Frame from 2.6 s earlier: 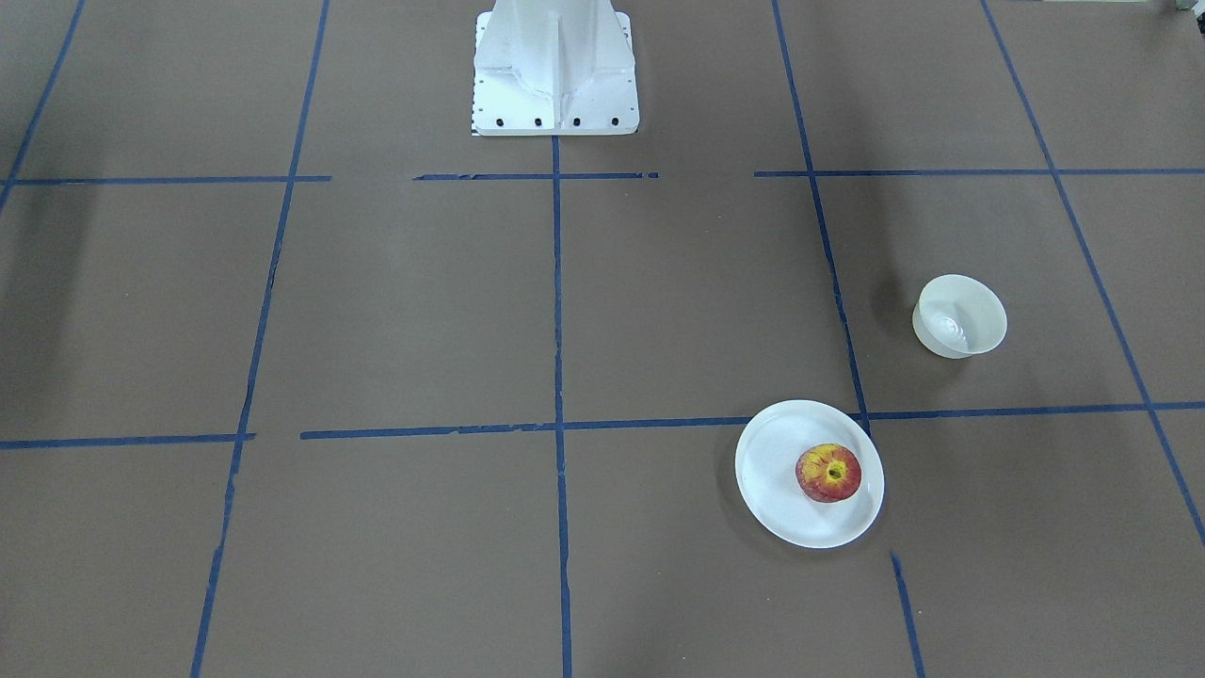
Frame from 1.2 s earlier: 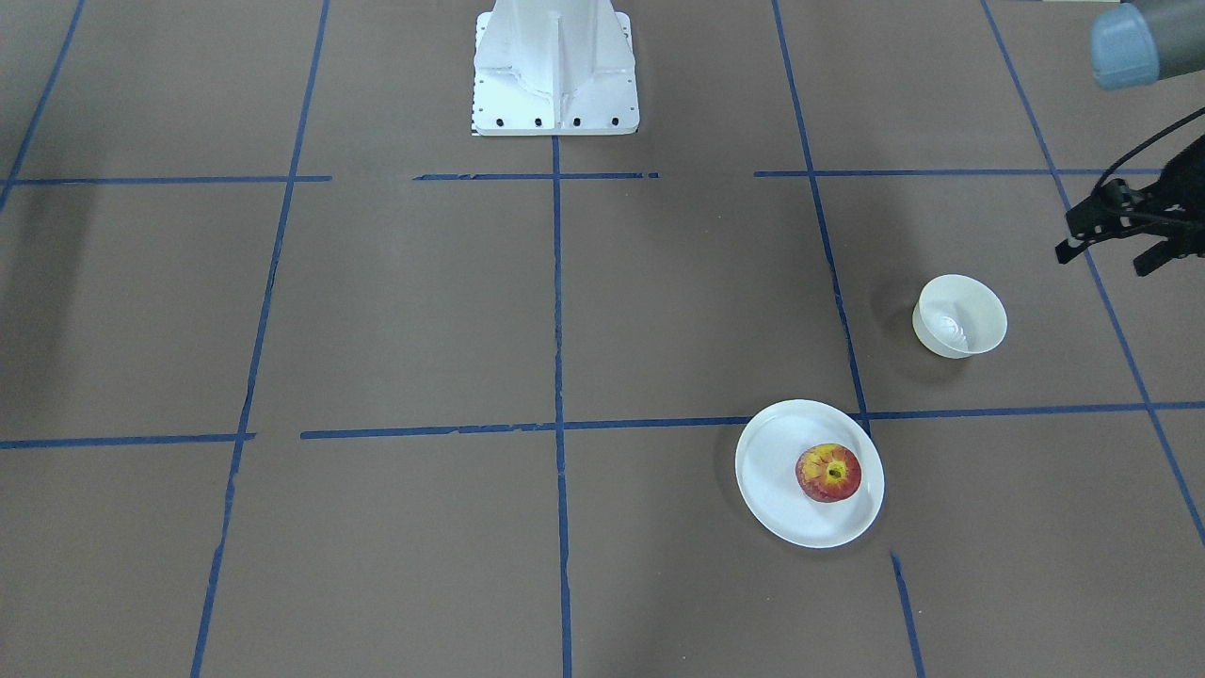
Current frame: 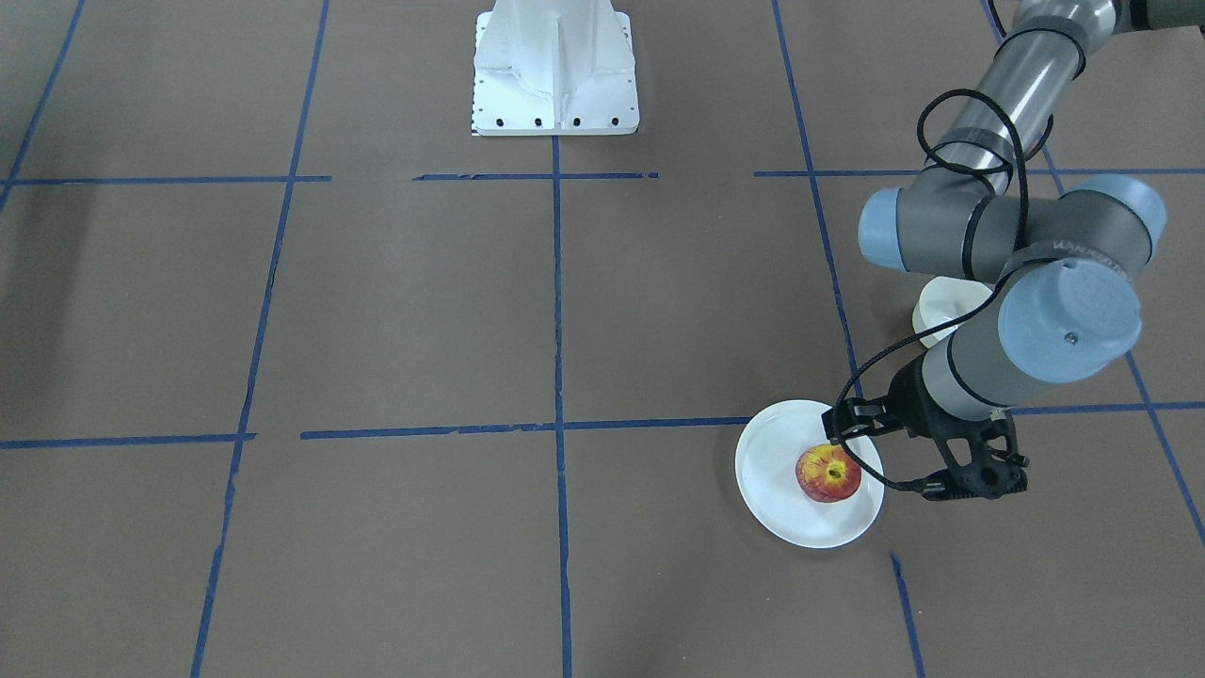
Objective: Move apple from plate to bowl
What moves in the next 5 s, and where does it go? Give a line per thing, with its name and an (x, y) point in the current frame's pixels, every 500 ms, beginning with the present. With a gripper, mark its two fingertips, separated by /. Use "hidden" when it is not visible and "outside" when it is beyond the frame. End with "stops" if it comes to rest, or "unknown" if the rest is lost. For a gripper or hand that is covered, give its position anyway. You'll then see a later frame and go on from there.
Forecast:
red and yellow apple: (828, 473) (828, 473) (828, 473) (828, 473) (842, 459) (905, 395) (967, 332) (993, 290) (979, 300) (964, 311) (962, 321)
robot's left gripper: (904, 431)/(833, 437) (881, 464)/(812, 472) (864, 464)/(798, 470) (853, 465)/(789, 471) (848, 473)/(799, 478) (906, 422)/(854, 425) (976, 329)/(928, 331) (1000, 290)/(956, 292) (979, 292)/(936, 295) (971, 309)/(928, 312) (983, 305)/(925, 306)

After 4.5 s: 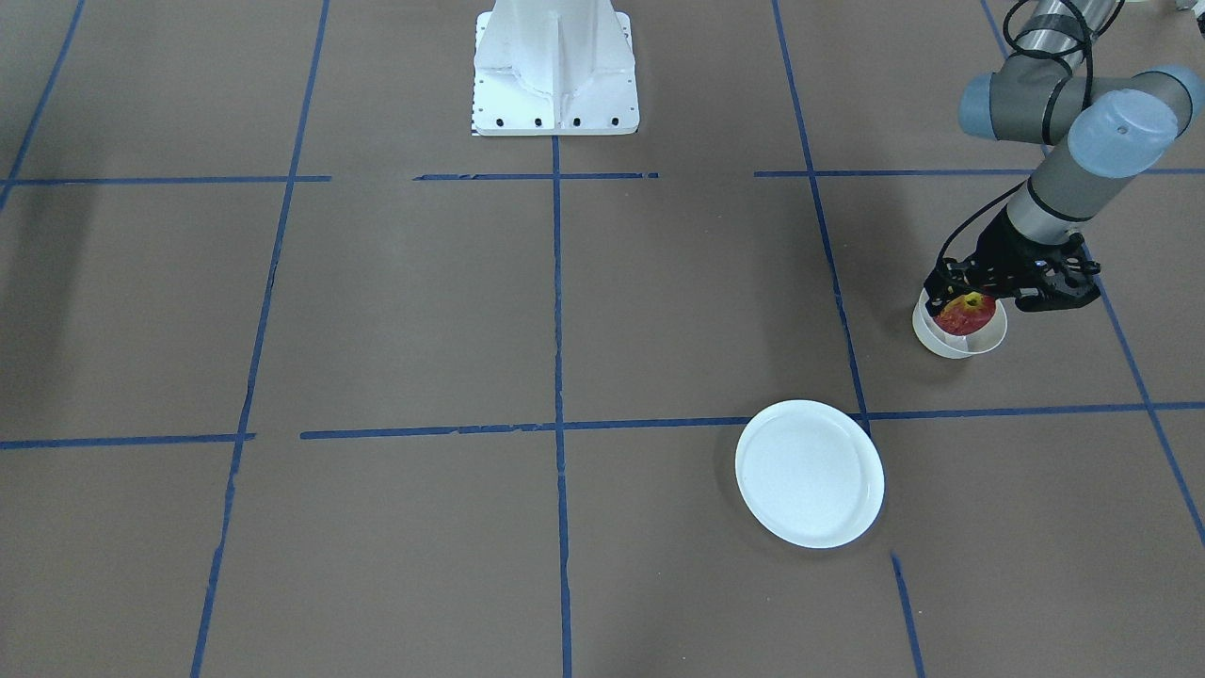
robot's left gripper: (971, 309)/(928, 312) (984, 305)/(925, 307) (1022, 296)/(958, 291) (1158, 304)/(1077, 284) outside outside stops

